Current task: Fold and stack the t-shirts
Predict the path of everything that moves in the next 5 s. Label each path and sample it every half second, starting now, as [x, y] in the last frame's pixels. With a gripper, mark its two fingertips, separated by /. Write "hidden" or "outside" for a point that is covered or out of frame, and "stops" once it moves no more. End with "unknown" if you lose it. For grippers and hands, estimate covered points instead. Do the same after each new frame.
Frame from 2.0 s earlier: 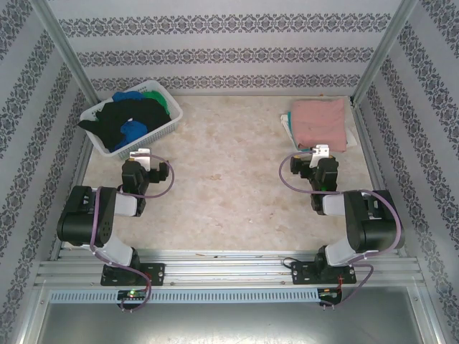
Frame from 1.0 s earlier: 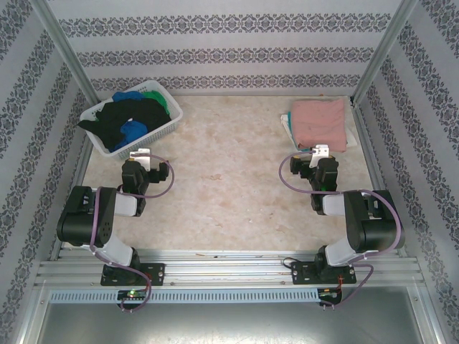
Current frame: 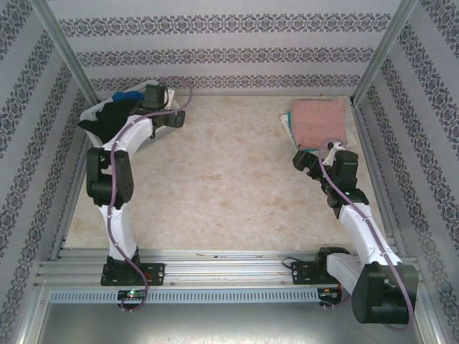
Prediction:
white plastic laundry basket: [131, 119] [131, 119] [151, 131] [191, 142] [207, 147] [207, 147] [212, 145] [223, 134] [227, 123] stops
blue printed t-shirt: [130, 120] [130, 120] [148, 133] [187, 146] [202, 151] [202, 151] [206, 148] [216, 135] [220, 123] stops
black t-shirt: [125, 119] [125, 119] [143, 132] [185, 141] [202, 145] [203, 145] [210, 143] [220, 131] [224, 120] stops
green t-shirt: [153, 102] [153, 102] [169, 113] [212, 124] [229, 128] [229, 128] [235, 128] [247, 123] [253, 116] stops
robot's left gripper: [156, 112]/[178, 117] [168, 118]/[180, 123] [199, 130]/[202, 132] [248, 150]/[253, 155] [247, 149]/[263, 161] [148, 142]/[172, 136] [167, 163]/[176, 159] [185, 135]/[187, 134] [184, 116]/[193, 113] [164, 115]/[183, 112] [169, 145]/[181, 142]
robot's right gripper: [298, 155]/[318, 164] [297, 158]/[317, 167] [297, 160]/[316, 169] [300, 162]/[320, 172] [299, 160]/[320, 170] [250, 141]/[271, 141] [250, 137]/[267, 135] [262, 134]/[270, 135] [260, 122]/[269, 124] [264, 113]/[281, 114] [259, 145]/[274, 146]

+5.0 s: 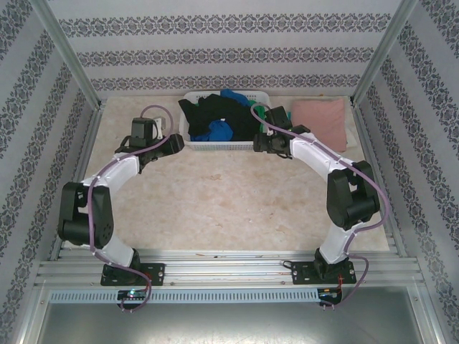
white plastic laundry basket: [227, 120] [227, 120] [221, 135] [212, 144] [211, 144] [201, 142] [148, 128] [119, 119] [110, 119] stops
blue printed t-shirt: [220, 120] [220, 120] [213, 135] [204, 145] [203, 145] [191, 144] [143, 132] [117, 122] [110, 122] [113, 122] [114, 122]
black t-shirt: [223, 117] [223, 117] [215, 132] [207, 142] [205, 142] [193, 140] [139, 127] [113, 119] [105, 121] stops
green t-shirt: [252, 113] [252, 113] [247, 127] [237, 132] [237, 132] [223, 125] [160, 105] [124, 97] [112, 99] [112, 101] [113, 106]
robot's left gripper: [168, 145]/[181, 142] [176, 134]/[188, 131] [177, 142]/[180, 141] [154, 155]/[171, 155] [208, 163]/[219, 179] [216, 169]/[217, 172] [170, 137]/[172, 138] [150, 121]/[152, 122] [139, 121]/[142, 121] [131, 116]/[149, 119] [108, 116]/[127, 114]
robot's right gripper: [259, 145]/[274, 146] [259, 140]/[273, 142] [254, 129]/[265, 131] [239, 115]/[253, 117] [291, 143]/[310, 149] [295, 153]/[314, 160] [294, 152]/[313, 159] stops

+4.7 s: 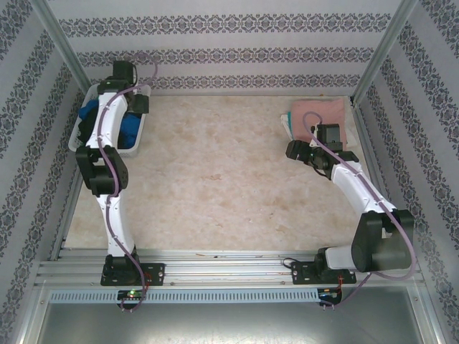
blue printed t-shirt: [114, 122] [114, 122] [113, 121] [114, 118] [120, 116] [127, 123] [129, 127] [126, 127] [122, 127] [118, 127] [119, 125]
black t-shirt: [105, 124] [107, 124] [108, 125] [108, 126] [109, 127] [111, 126] [113, 125] stops
green t-shirt: [113, 101] [114, 109] [115, 117] [116, 123] [115, 122] [113, 116] [113, 113] [113, 110] stops
robot's left gripper: [120, 108]/[141, 109] [115, 123]/[131, 121] [124, 120]/[126, 119] [112, 100]/[115, 99] [111, 78]/[113, 77] [124, 120]/[134, 117] [132, 120]/[134, 119] [113, 112]/[116, 112] [104, 118]/[122, 113] [125, 128]/[145, 124] [135, 125]/[140, 124]
robot's right gripper: [291, 150]/[310, 156] [291, 151]/[310, 157] [291, 151]/[310, 158] [291, 151]/[310, 157] [292, 150]/[312, 156] [292, 154]/[312, 160] [293, 156]/[313, 162] [291, 159]/[311, 164] stops

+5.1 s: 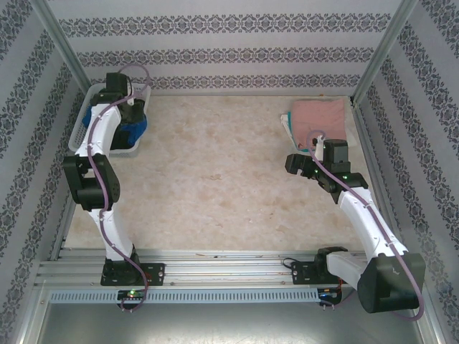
blue printed t-shirt: [119, 124] [115, 100] [119, 97] [120, 99] [119, 97] [121, 87] [157, 94] [205, 114] [234, 139] [229, 148] [229, 148]
black t-shirt: [116, 125] [113, 113] [118, 110] [116, 114] [114, 120] [112, 127] [116, 125] stops
green t-shirt: [110, 109] [114, 125] [111, 123] [110, 119] [109, 115] [108, 110] stops
robot's left gripper: [135, 119]/[135, 119] [113, 61]/[113, 61] [109, 42]/[109, 42] [98, 47]/[99, 47] [100, 19]/[100, 19] [89, 5]/[90, 5] [141, 4]/[142, 4] [201, 14]/[201, 14] [180, 113]/[194, 112] [196, 158]/[207, 158] [207, 164]/[209, 164]
robot's right gripper: [290, 161]/[313, 165] [290, 161]/[314, 166] [291, 160]/[314, 165] [292, 160]/[315, 164] [292, 161]/[315, 165] [293, 160]/[316, 164] [294, 161]/[316, 165] [295, 160]/[317, 164] [275, 169]/[296, 170] [256, 178]/[277, 177] [262, 183]/[272, 182]

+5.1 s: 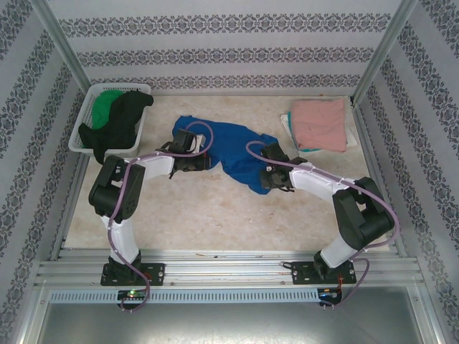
blue printed t-shirt: [229, 148] [221, 144] [230, 152] [232, 155] [231, 159] [229, 167] [230, 162] [241, 162] [243, 167] stops
robot's left gripper: [207, 163]/[207, 163] [170, 116]/[170, 116] [168, 131]/[168, 131] [170, 161]/[170, 161] [164, 174]/[164, 173] [141, 171]/[141, 171] [144, 143]/[144, 143] [205, 170]/[205, 170] [256, 163]/[271, 176] [252, 113]/[269, 127] [254, 128]/[261, 136]
robot's right gripper: [266, 181]/[271, 180] [292, 131]/[292, 131] [279, 126]/[285, 126] [252, 158]/[269, 155] [243, 174]/[253, 171] [270, 136]/[270, 136] [280, 85]/[281, 85] [258, 127]/[274, 125] [307, 171]/[322, 178] [284, 176]/[298, 183] [285, 178]/[300, 185]

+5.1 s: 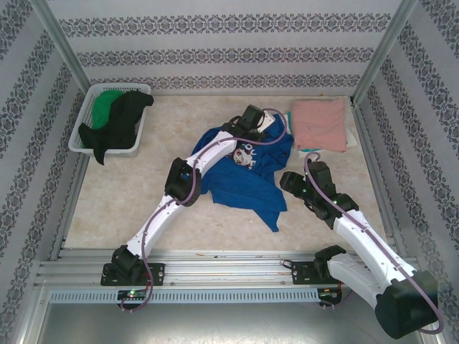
blue printed t-shirt: [242, 168] [233, 164] [210, 168] [205, 165] [203, 164] [202, 164] [209, 168] [219, 173] [219, 173] [223, 175] [228, 176]
robot's left gripper: [255, 130]/[259, 134] [235, 112]/[235, 113] [162, 118]/[162, 118] [160, 113]/[160, 113] [157, 116]/[157, 116] [149, 116]/[149, 116] [152, 140]/[152, 140] [158, 178]/[167, 174] [158, 181]/[169, 177] [168, 193]/[173, 191] [187, 192]/[197, 193]
robot's right gripper: [285, 178]/[300, 184] [253, 184]/[269, 186] [258, 176]/[264, 176] [238, 149]/[251, 149] [183, 195]/[195, 190] [186, 197]/[194, 193] [255, 183]/[257, 183] [242, 208]/[258, 203] [246, 210]/[252, 209] [278, 194]/[278, 194] [286, 195]/[287, 195]

